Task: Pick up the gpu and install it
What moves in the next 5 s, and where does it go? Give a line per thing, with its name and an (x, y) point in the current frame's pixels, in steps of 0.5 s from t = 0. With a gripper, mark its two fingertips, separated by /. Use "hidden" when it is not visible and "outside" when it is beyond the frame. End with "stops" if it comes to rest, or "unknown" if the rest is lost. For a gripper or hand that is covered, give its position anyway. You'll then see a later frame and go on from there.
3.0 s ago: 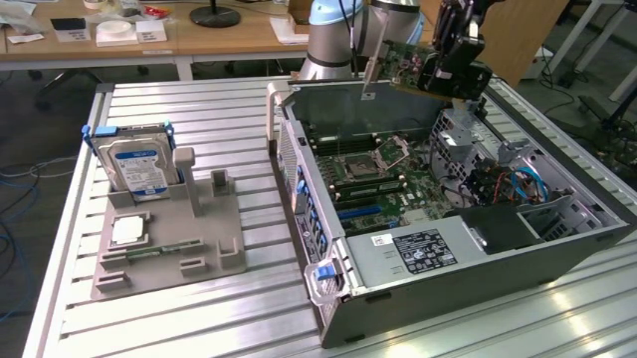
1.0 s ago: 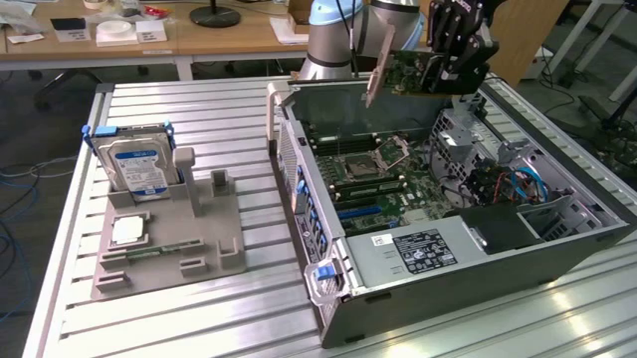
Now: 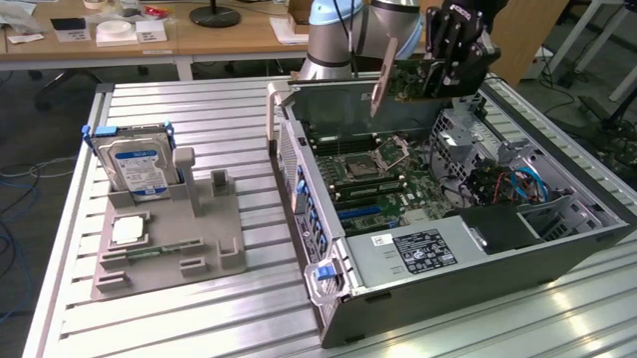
green graphics card with black cooler: (433, 79) (432, 84) (430, 88) (428, 92) (426, 96) (423, 100) (419, 104) (416, 109) (412, 114) (408, 119) (405, 123)
gripper: (433, 87)/(439, 94) (431, 90)/(438, 98) (429, 95)/(436, 103) (427, 100)/(433, 107) (425, 103)/(431, 110) (424, 106)/(430, 114) (421, 110)/(427, 118) (414, 115)/(420, 123) (412, 121)/(417, 128) (408, 124)/(414, 132) (406, 127)/(411, 135)

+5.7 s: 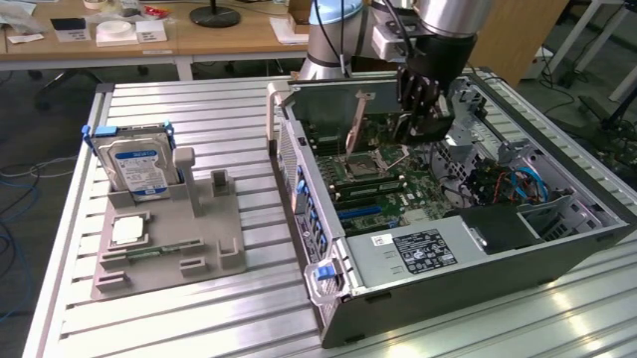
green graphics card with black cooler: (400, 128) (397, 131) (394, 135) (392, 139) (391, 141) (391, 142) (391, 142) (391, 142) (390, 143) (387, 147) (383, 152)
gripper: (404, 134)/(408, 142) (399, 137)/(403, 144) (397, 141)/(402, 148) (396, 145)/(401, 153) (395, 146)/(399, 155) (394, 147)/(399, 155) (394, 147)/(399, 155) (394, 147)/(399, 155) (394, 147)/(399, 155) (391, 151)/(395, 159) (386, 155)/(390, 164)

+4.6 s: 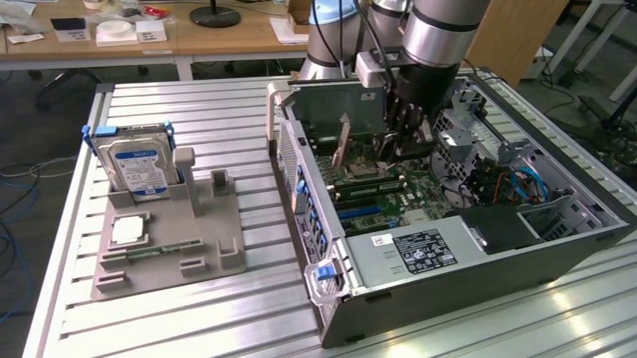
green graphics card with black cooler: (386, 148) (382, 153) (379, 158) (376, 162) (373, 166) (372, 170) (370, 174) (369, 177) (367, 181) (365, 184) (363, 187)
gripper: (389, 152)/(393, 160) (385, 156)/(390, 164) (385, 160)/(390, 168) (381, 165)/(385, 173) (381, 170)/(386, 179) (379, 174)/(384, 182) (378, 178)/(383, 186) (379, 182)/(384, 191) (377, 185)/(381, 194) (373, 189)/(377, 198) (371, 192)/(375, 201)

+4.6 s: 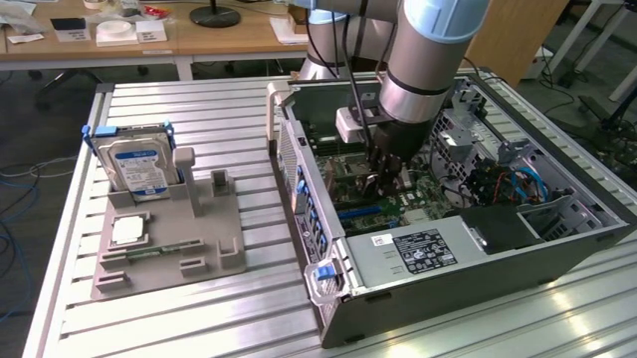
green graphics card with black cooler: (364, 185) (363, 187) (361, 190) (360, 192) (359, 193) (359, 194) (358, 195) (357, 196) stops
gripper: (373, 190)/(377, 198) (371, 192)/(375, 201) (368, 196)/(372, 204) (366, 198)/(370, 206) (366, 198)/(370, 206) (365, 197)/(369, 206) (364, 199)/(368, 207) (363, 201)/(367, 209) stops

